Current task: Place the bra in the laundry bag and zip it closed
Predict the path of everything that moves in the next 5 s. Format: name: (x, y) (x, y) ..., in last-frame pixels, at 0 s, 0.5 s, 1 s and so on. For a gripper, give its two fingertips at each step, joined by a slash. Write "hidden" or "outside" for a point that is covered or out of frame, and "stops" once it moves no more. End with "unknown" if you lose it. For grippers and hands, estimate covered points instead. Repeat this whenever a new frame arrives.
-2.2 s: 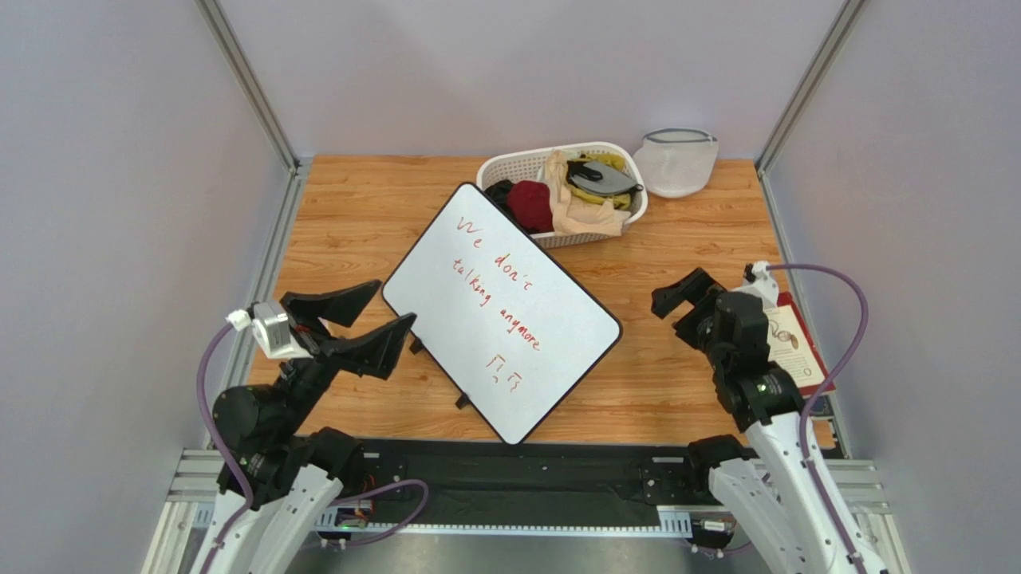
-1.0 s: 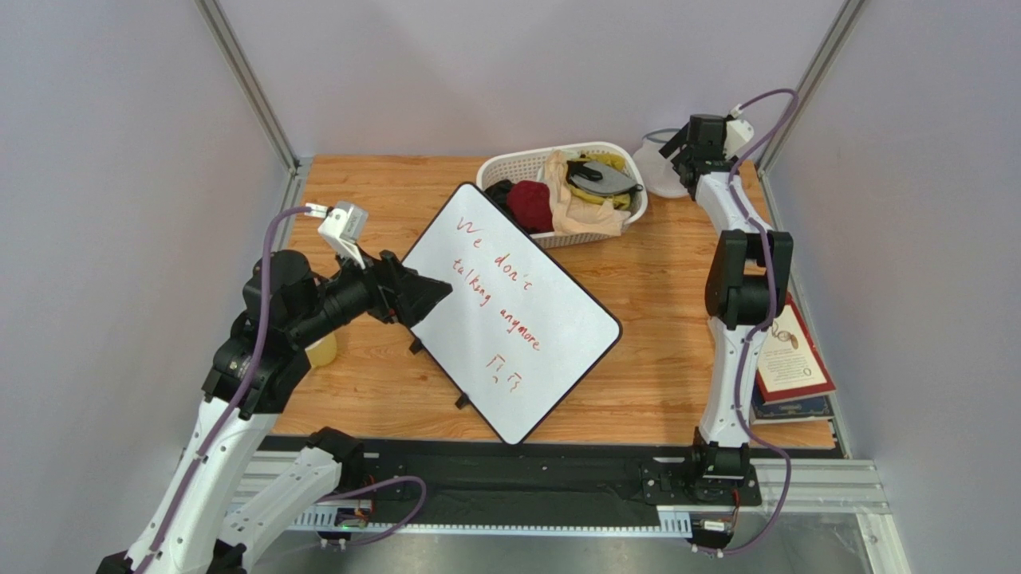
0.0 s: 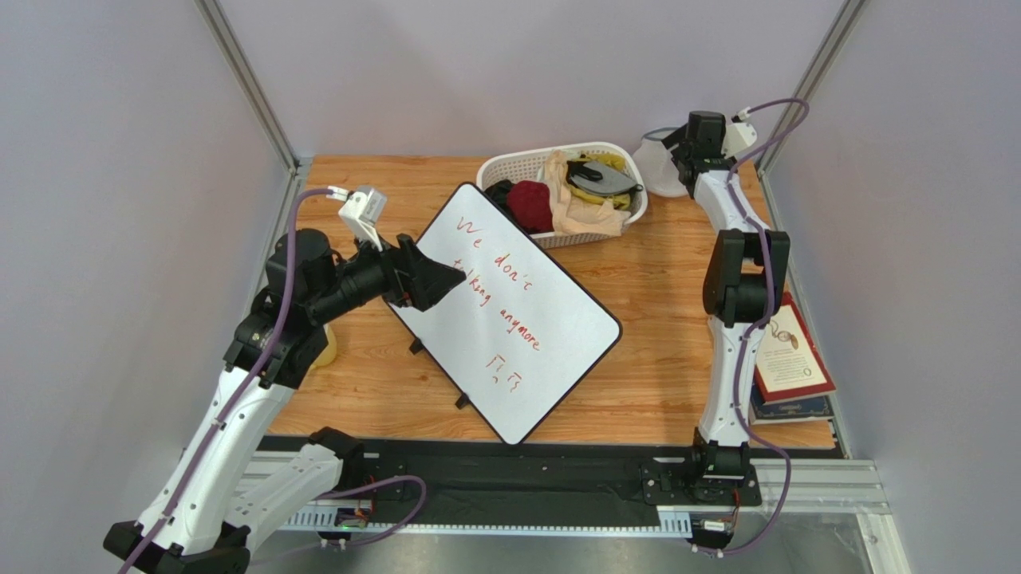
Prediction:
white mesh laundry bag: (670, 164) (669, 164) (668, 165) (670, 167) (682, 184) (706, 234) (683, 258) (679, 264) (672, 261) (674, 261) (680, 258)
robot's left gripper: (433, 262)/(462, 272) (431, 262)/(461, 273) (432, 262)/(460, 273) (432, 262)/(460, 272) (452, 263)/(476, 268) (563, 215)/(588, 234) (616, 220)/(637, 244) (633, 214)/(655, 241) (639, 230)/(640, 231) (641, 235)/(641, 235) (649, 234)/(649, 234)
robot's right gripper: (678, 143)/(697, 172) (678, 133)/(697, 164) (672, 123)/(693, 153) (661, 148)/(677, 166) (689, 167)/(689, 167) (694, 226)/(694, 226) (686, 233)/(686, 233) (681, 236)/(681, 236) (677, 236)/(677, 236) (688, 238)/(688, 238) (701, 231)/(722, 244)

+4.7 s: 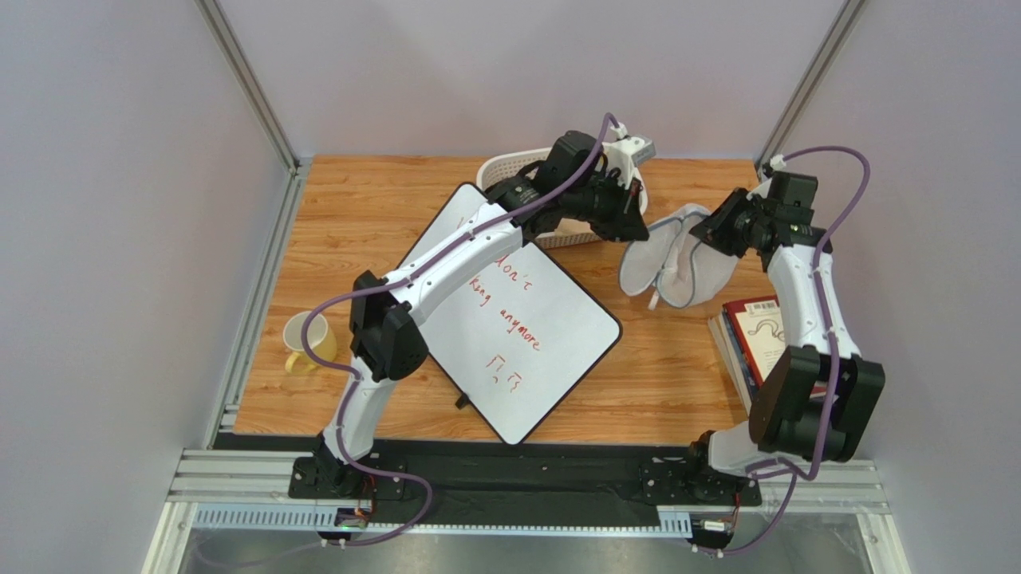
white mesh laundry bag: (678, 258) (681, 257) (674, 254) (665, 244) (656, 235) (648, 236) (651, 249) (657, 268) (657, 277) stops
robot's left gripper: (648, 237)/(648, 237) (646, 227)/(646, 227) (619, 226)/(619, 226) (622, 218)/(622, 218) (603, 203)/(603, 203) (590, 223)/(590, 223) (608, 232)/(608, 232) (616, 238)/(616, 238) (615, 248)/(615, 248) (601, 249)/(609, 248) (585, 236)/(609, 237)
robot's right gripper: (693, 231)/(698, 235) (692, 233)/(726, 249) (672, 253)/(713, 267) (675, 266)/(709, 283) (697, 264)/(697, 264) (701, 267)/(701, 267) (689, 254)/(717, 266) (680, 255)/(714, 265) (699, 267)/(730, 276) (721, 279)/(723, 279) (718, 265)/(731, 269)

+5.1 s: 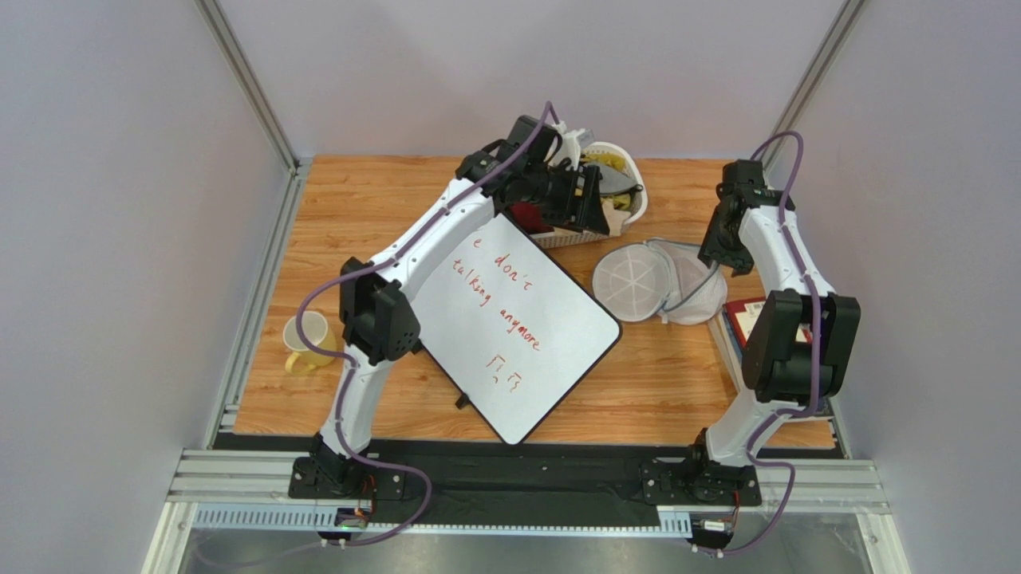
robot's left gripper: (584, 230)/(608, 231) (563, 222)/(588, 228) (526, 254)/(550, 262) (512, 269)/(533, 278) (518, 289)/(536, 300) (520, 299)/(538, 311) (523, 305)/(541, 316) (530, 308)/(547, 319) stops
robot's right gripper: (713, 266)/(735, 273) (702, 238)/(741, 249) (642, 178)/(676, 188) (617, 175)/(636, 190) (616, 182)/(629, 195) (619, 190)/(627, 199) (626, 183)/(626, 183) (618, 164)/(630, 175) (622, 166)/(639, 182) stops

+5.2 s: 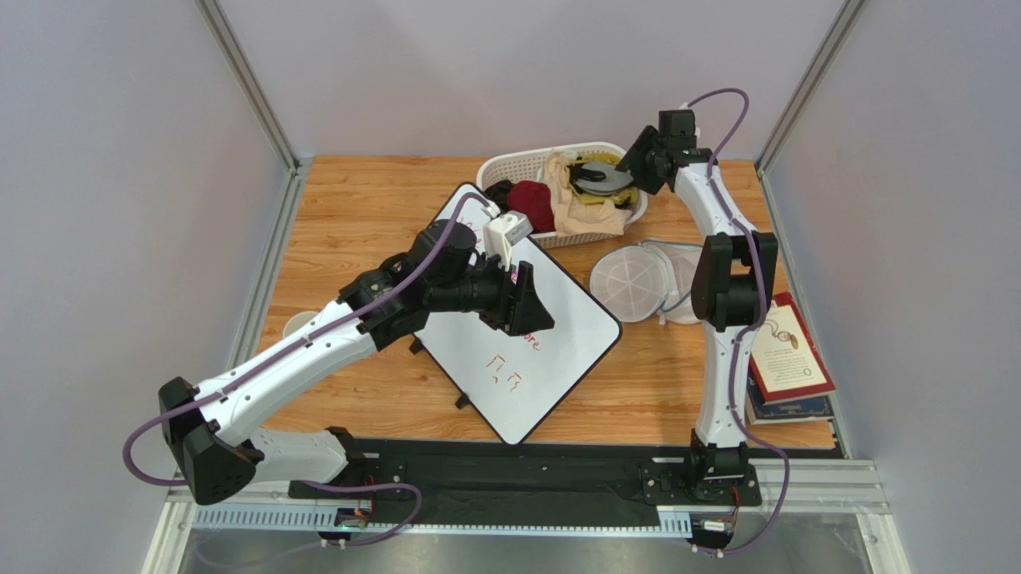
grey bra with black straps: (601, 179) (597, 172) (594, 164) (612, 132) (657, 162) (680, 197) (673, 193) (663, 202) (651, 215) (642, 220) (635, 225)
robot's left gripper: (536, 312)/(553, 322) (535, 312)/(553, 322) (535, 313)/(553, 323) (557, 289)/(576, 302) (580, 236)/(611, 246) (634, 251)/(655, 236) (637, 255)/(655, 227) (637, 252)/(653, 221) (640, 244)/(652, 222) (640, 243)/(640, 243) (620, 238)/(620, 238)
robot's right gripper: (620, 169)/(636, 182) (619, 161)/(624, 165) (620, 146)/(620, 146) (643, 103)/(643, 103) (700, 154)/(700, 154) (724, 184)/(724, 184) (716, 183)/(716, 183) (708, 184)/(708, 184) (687, 204)/(687, 204) (672, 231)/(673, 233) (692, 239)/(718, 262)

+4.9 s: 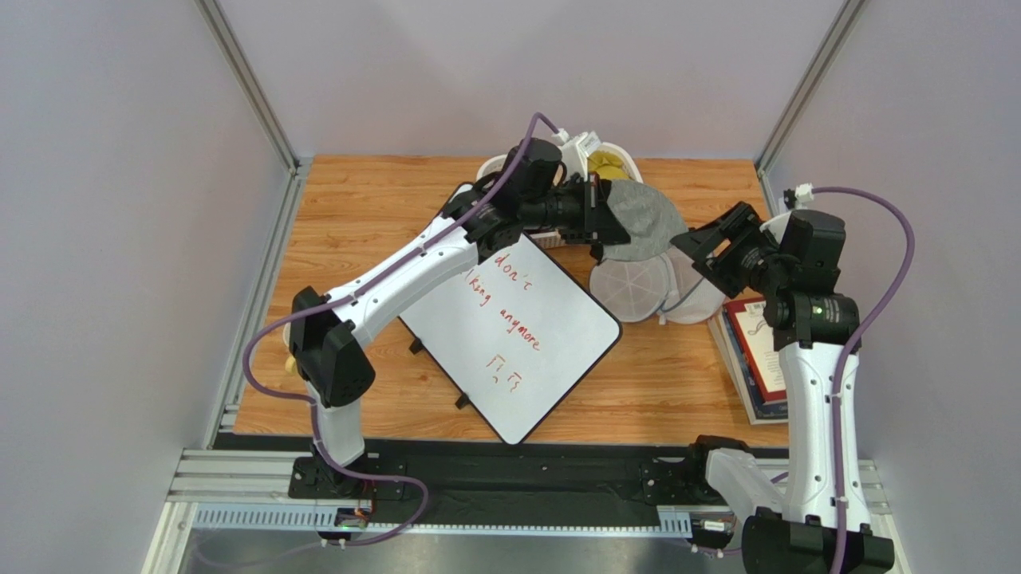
grey bra with black straps: (636, 220) (632, 241) (639, 248) (644, 256) (654, 263) (657, 272) stops
robot's left gripper: (627, 238)/(627, 238) (615, 255)/(615, 255) (625, 261)/(625, 261) (634, 269)/(634, 269) (646, 274)/(646, 274) (656, 287)/(656, 287) (662, 286)/(663, 286) (638, 288)/(667, 291) (636, 264)/(671, 268) (627, 261)/(659, 266) (606, 216)/(631, 224)
robot's right gripper: (676, 240)/(696, 262) (699, 252)/(730, 273) (700, 263)/(716, 273) (699, 267)/(714, 276) (695, 272)/(695, 272) (679, 267)/(680, 268) (676, 267)/(698, 281) (677, 267)/(704, 280) (677, 263)/(707, 278) (673, 267)/(702, 282) (655, 266)/(685, 279)

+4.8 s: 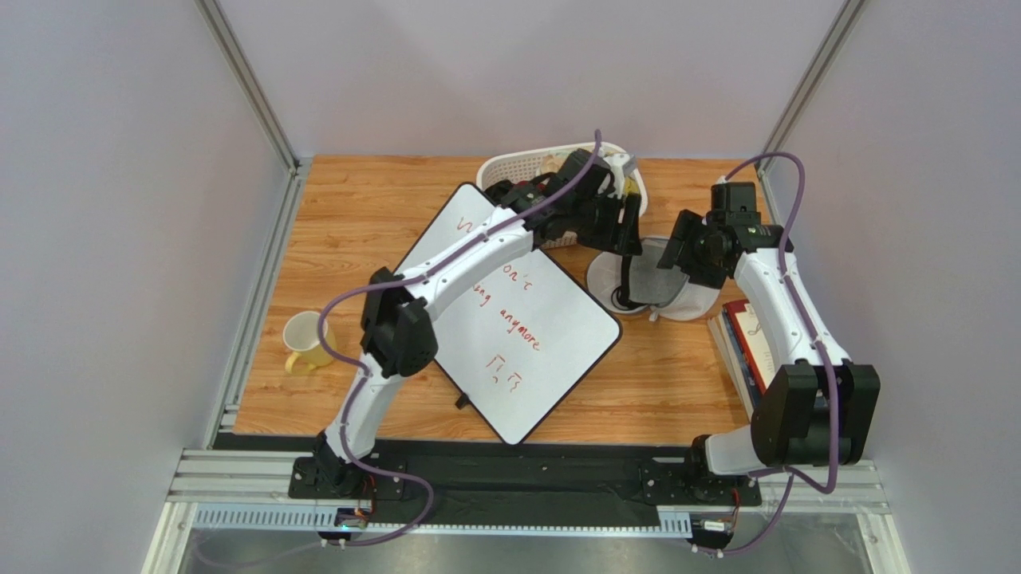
robot's left gripper: (615, 244)/(640, 250) (563, 245)/(586, 256) (531, 332)/(550, 345) (558, 309)/(579, 321) (559, 299)/(580, 312) (562, 285)/(584, 296) (566, 273)/(588, 283) (563, 270)/(584, 279) (560, 267)/(581, 276) (557, 265)/(578, 274) (559, 256)/(581, 265)
robot's right gripper: (660, 266)/(690, 278) (650, 275)/(680, 286) (623, 277)/(655, 283) (620, 255)/(657, 259) (626, 266)/(666, 267) (630, 270)/(669, 269) (649, 266)/(689, 265) (626, 252)/(654, 253) (607, 278)/(620, 278) (607, 284)/(614, 284) (610, 281)/(610, 281)

